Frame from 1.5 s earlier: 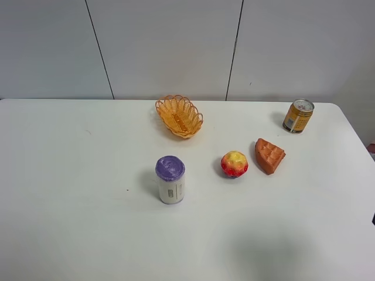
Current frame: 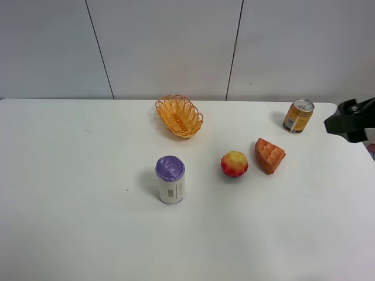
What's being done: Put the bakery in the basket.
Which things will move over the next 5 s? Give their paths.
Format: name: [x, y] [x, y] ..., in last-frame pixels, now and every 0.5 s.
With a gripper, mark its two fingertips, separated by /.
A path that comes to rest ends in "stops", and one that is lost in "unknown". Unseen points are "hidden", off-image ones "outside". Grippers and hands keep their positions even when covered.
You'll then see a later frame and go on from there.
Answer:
brown waffle wedge: [270, 156] [270, 156] [270, 156] [270, 156] [270, 156] [269, 152] [254, 125] [194, 83] [181, 116] [179, 117] [177, 118]
black robot gripper: [329, 131]/[352, 141] [287, 137]/[303, 136] [256, 137]/[273, 133] [246, 151]/[277, 144] [252, 160]/[283, 149] [256, 160]/[284, 149] [243, 131]/[268, 122] [184, 90]/[209, 82] [172, 117]/[196, 109] outside outside

